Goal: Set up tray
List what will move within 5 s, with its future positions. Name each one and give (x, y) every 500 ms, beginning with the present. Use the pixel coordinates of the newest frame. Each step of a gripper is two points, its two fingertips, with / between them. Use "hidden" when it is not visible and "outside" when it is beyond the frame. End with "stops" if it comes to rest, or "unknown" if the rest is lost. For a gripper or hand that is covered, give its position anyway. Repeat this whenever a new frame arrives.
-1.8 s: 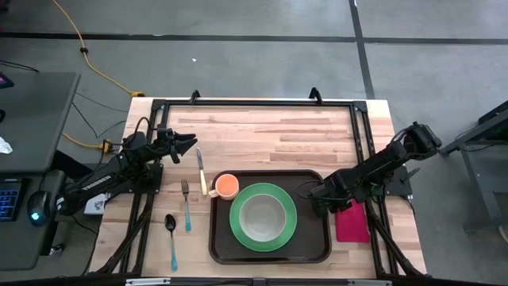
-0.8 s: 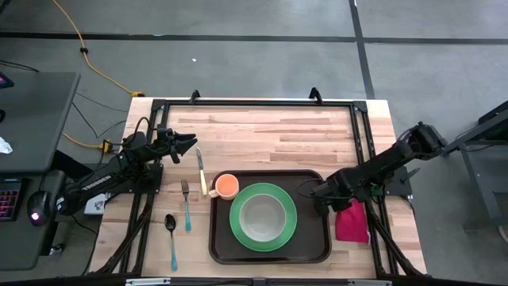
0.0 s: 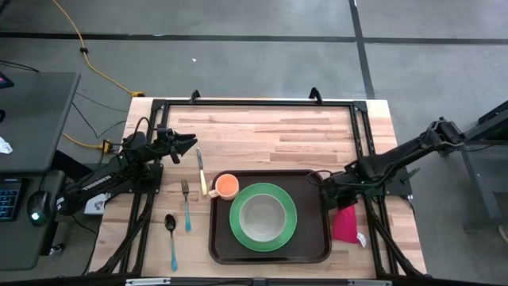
pink folded napkin: (345, 214) (338, 214) (332, 214) (325, 214) (321, 217) (318, 217) (315, 215) (313, 214) stops
robot's right gripper: (340, 210)/(340, 210) (338, 209)/(338, 209) (325, 209)/(325, 209) (316, 210)/(316, 210) (308, 214)/(308, 214) (309, 215)/(309, 215) (305, 210)/(305, 210) (303, 213)/(303, 213) (300, 212)/(300, 212) stops

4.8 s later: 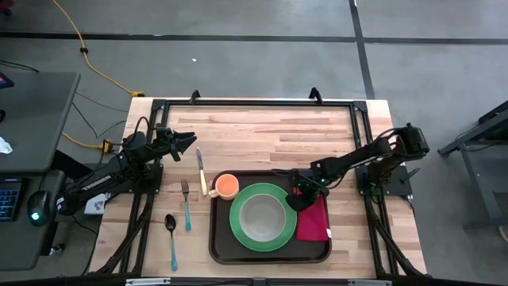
robot's left gripper: (195, 133)/(197, 137) (195, 134)/(197, 138) (195, 134)/(197, 138) (195, 134)/(197, 138) (195, 134)/(197, 138) (195, 134)/(197, 138) (196, 136)/(197, 140) (194, 134)/(194, 138) (188, 128)/(188, 132) (192, 124)/(194, 127) (196, 125)/(199, 127)
robot's right gripper: (299, 211)/(299, 211) (300, 211)/(300, 211) (299, 212)/(299, 212) (298, 212)/(300, 211) (298, 210)/(301, 209) (296, 199)/(298, 199) (293, 188)/(295, 188) (291, 179)/(293, 179) (285, 161)/(286, 161) (284, 148)/(285, 147) (287, 140)/(287, 138)

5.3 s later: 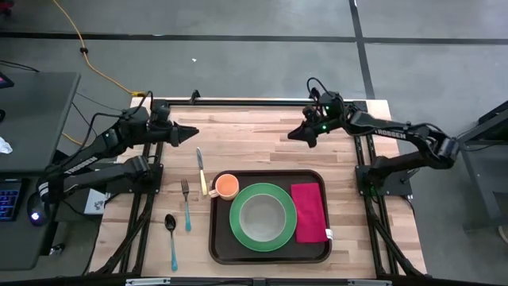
robot's left gripper: (196, 129)/(199, 130) (195, 132)/(198, 134) (194, 135)/(197, 137) (194, 135)/(197, 137) (194, 135)/(197, 137) (197, 145)/(201, 146) (201, 161)/(206, 162) (192, 179)/(199, 178) (182, 191)/(191, 190) (183, 202)/(192, 201) (180, 203)/(190, 203)
robot's right gripper: (287, 138)/(288, 136) (286, 140)/(286, 138) (286, 146)/(287, 144) (303, 145)/(304, 143) (307, 150)/(308, 148) stops

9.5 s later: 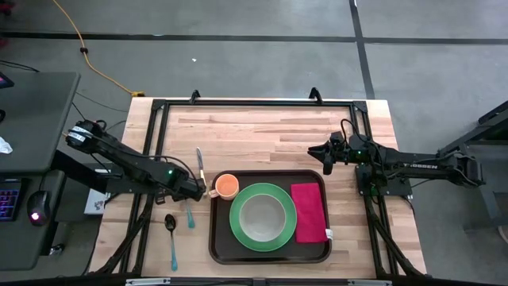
fork with teal handle: (187, 203) (187, 203) (188, 203) (194, 197) (202, 184) (212, 163) (225, 152) (239, 146) (254, 132) (264, 125) (265, 125)
robot's left gripper: (186, 197)/(187, 197) (185, 195)/(186, 195) (186, 194)/(187, 194) (192, 189)/(192, 188) (201, 173)/(201, 173) (211, 154)/(211, 154) (224, 143)/(225, 142) (239, 136)/(239, 136) (253, 122)/(253, 122) (264, 116)/(265, 116) (264, 114)/(264, 114)
robot's right gripper: (307, 152)/(308, 150) (307, 152)/(308, 149) (307, 152)/(308, 150) (307, 152)/(308, 149) (307, 152)/(308, 149) (307, 152)/(308, 149) (307, 151)/(308, 148) (308, 147)/(309, 145) (306, 145)/(306, 143) (300, 142)/(301, 139) (292, 139)/(292, 136)

